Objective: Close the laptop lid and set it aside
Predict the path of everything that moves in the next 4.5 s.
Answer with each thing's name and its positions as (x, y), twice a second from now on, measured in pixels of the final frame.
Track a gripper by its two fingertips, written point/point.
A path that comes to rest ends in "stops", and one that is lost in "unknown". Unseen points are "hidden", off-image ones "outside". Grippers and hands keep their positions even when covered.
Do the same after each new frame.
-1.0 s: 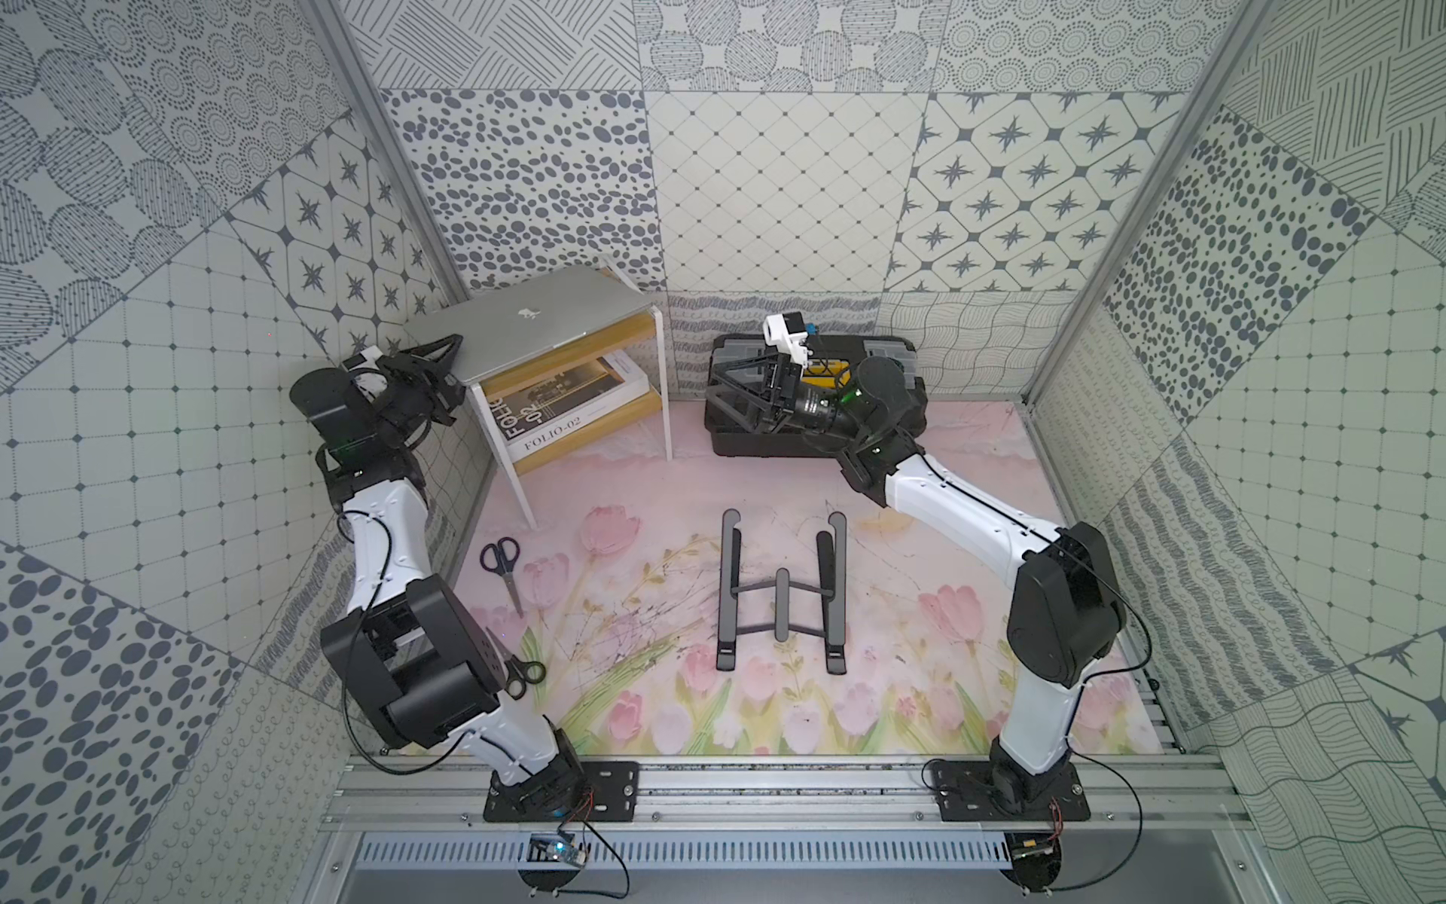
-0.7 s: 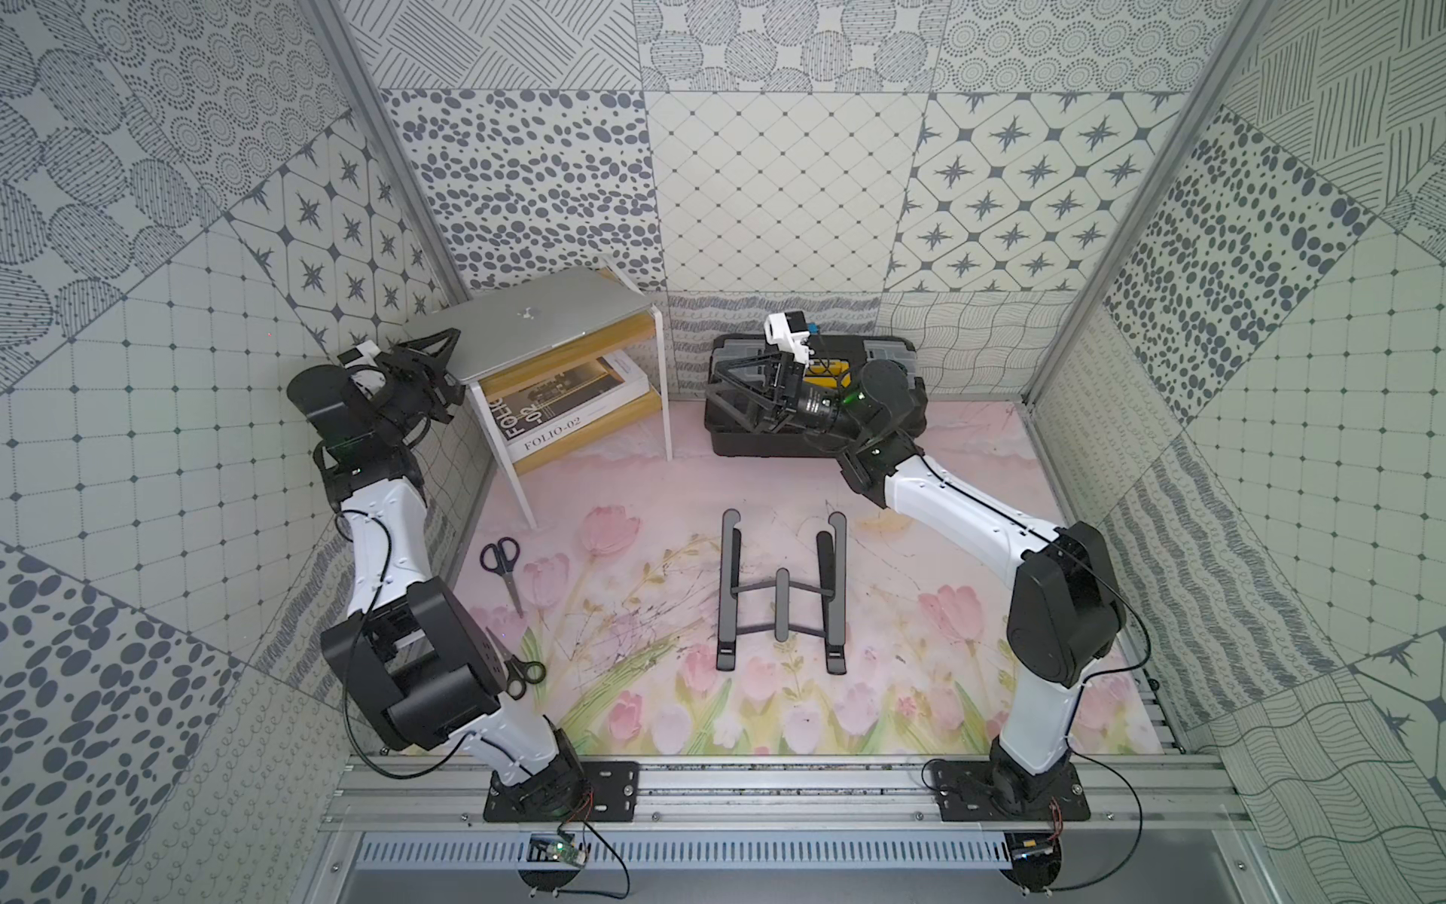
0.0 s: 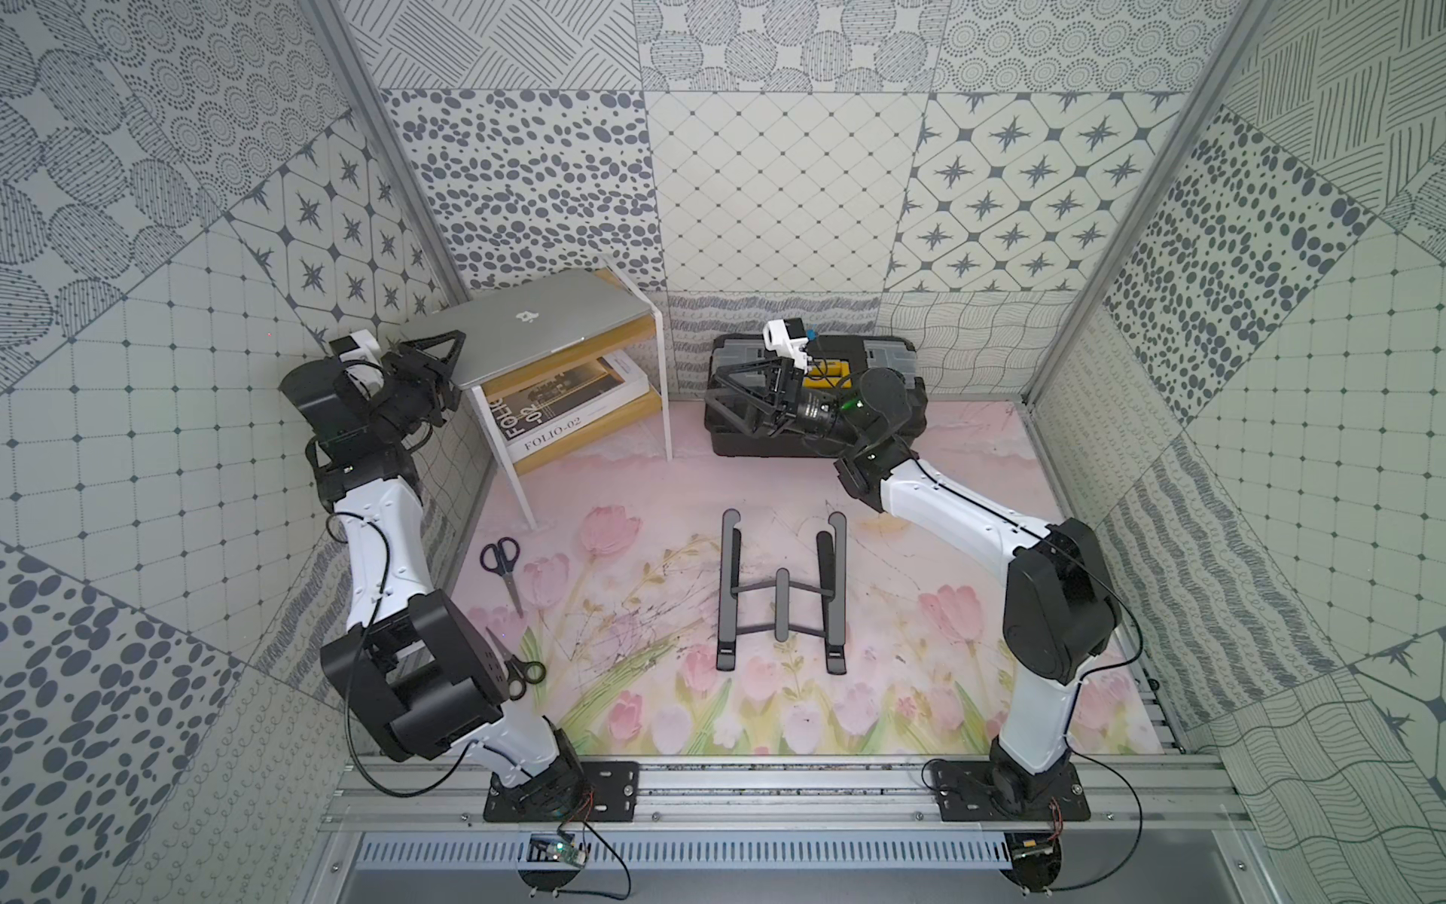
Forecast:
robot's left gripper: (472, 362)/(469, 339) (466, 376)/(472, 344) (470, 416)/(480, 367) (422, 401)/(456, 356) (523, 438)/(561, 424) (566, 531)/(608, 510) (574, 553)/(622, 534) (582, 545)/(632, 537) (594, 529)/(644, 526) (600, 522)/(649, 522)
robot's right gripper: (718, 372)/(706, 396) (718, 373)/(706, 396) (717, 377)/(705, 400) (724, 394)/(729, 410) (814, 425)/(858, 420) (905, 519)/(967, 514) (942, 526)/(1001, 533) (930, 535)/(984, 539) (932, 504)/(985, 509) (930, 511)/(982, 516)

